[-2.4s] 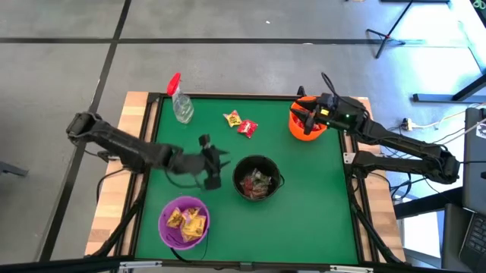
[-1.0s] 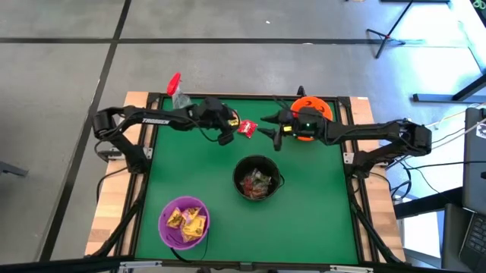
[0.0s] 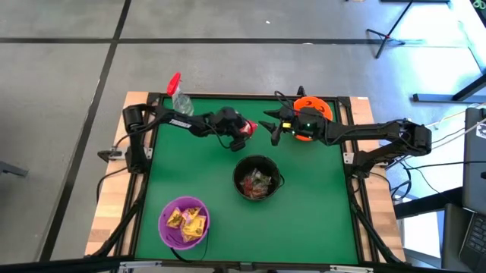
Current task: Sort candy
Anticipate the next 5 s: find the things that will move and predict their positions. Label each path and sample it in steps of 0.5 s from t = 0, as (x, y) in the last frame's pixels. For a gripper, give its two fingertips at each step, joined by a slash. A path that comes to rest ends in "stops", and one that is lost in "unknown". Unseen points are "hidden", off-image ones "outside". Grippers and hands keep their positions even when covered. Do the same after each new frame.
red candy packet: (248, 128) (249, 129) (248, 127) (248, 130) (249, 137) (250, 141) (260, 134) (277, 122) (293, 110) (301, 111) (304, 121)
robot's left gripper: (247, 126)/(249, 135) (249, 128)/(251, 136) (252, 130)/(252, 130) (251, 127)/(251, 127) (255, 139)/(255, 139) (258, 141)/(258, 141) (257, 137)/(257, 137) (254, 126)/(255, 132) (247, 122)/(250, 129) (245, 124)/(247, 131) (245, 125)/(247, 132)
robot's right gripper: (259, 120)/(264, 112) (260, 119)/(265, 111) (260, 119)/(265, 111) (259, 127)/(262, 118) (258, 138)/(259, 127) (257, 144)/(257, 136) (257, 140)/(256, 140) (259, 135)/(259, 135) (289, 116)/(289, 115) (318, 110)/(318, 110) (317, 110)/(320, 107)

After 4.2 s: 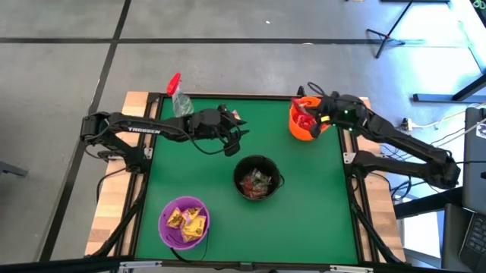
red candy packet: (300, 105) (302, 115) (304, 121) (304, 121) hidden hidden hidden hidden hidden hidden hidden
yellow candy packet: (232, 118) (232, 118) (232, 118) (232, 118) (232, 118) (234, 118) (235, 118) (235, 118) (226, 145) (216, 171) (206, 197)
robot's left gripper: (246, 123)/(248, 131) (245, 125)/(247, 132) (240, 120)/(243, 126) (224, 113)/(228, 118) (228, 114)/(232, 121) (229, 117)/(235, 124) (229, 119)/(232, 123) (232, 123)/(232, 123) (220, 131)/(220, 131) (199, 161)/(199, 161) (204, 178)/(206, 186)
robot's right gripper: (304, 109)/(304, 109) (319, 109)/(319, 108) (307, 108)/(311, 104) (294, 109)/(297, 105) (279, 113)/(282, 109) (278, 118)/(280, 113) (278, 119)/(280, 114) (278, 121)/(280, 116) (279, 123)/(281, 118) (278, 125)/(279, 120) (274, 132)/(275, 127)

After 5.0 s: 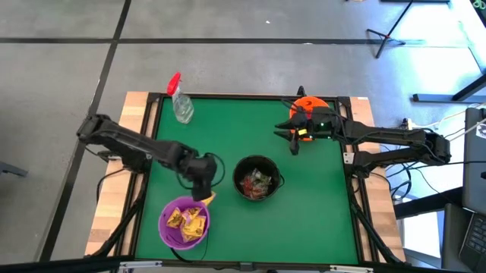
yellow candy packet: (206, 197) (205, 197) (205, 197) (204, 197) (204, 197) (203, 197) (202, 197) (202, 191) (205, 175) (204, 169) (194, 191)
robot's left gripper: (204, 178)/(206, 186) (206, 182)/(210, 189) (204, 183)/(207, 191) (200, 182)/(203, 189) (202, 185)/(206, 192) (202, 189)/(206, 196) (202, 188)/(206, 195) (204, 186)/(205, 189) (209, 172)/(209, 172) (209, 164)/(209, 164) (194, 184)/(194, 184)

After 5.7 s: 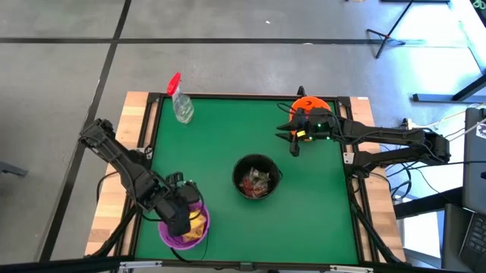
robot's left gripper: (190, 204)/(191, 210) (201, 171)/(202, 176) (212, 148)/(212, 150) (203, 140)/(203, 140) (202, 146)/(202, 146) (200, 150)/(200, 150) (197, 155)/(197, 155) stops
robot's right gripper: (276, 134)/(277, 129) (278, 133)/(279, 127) (286, 131)/(287, 124) (300, 131)/(301, 125) (305, 136)/(306, 131) (302, 138)/(303, 137) (304, 138)/(304, 138) (308, 144)/(308, 144) stops

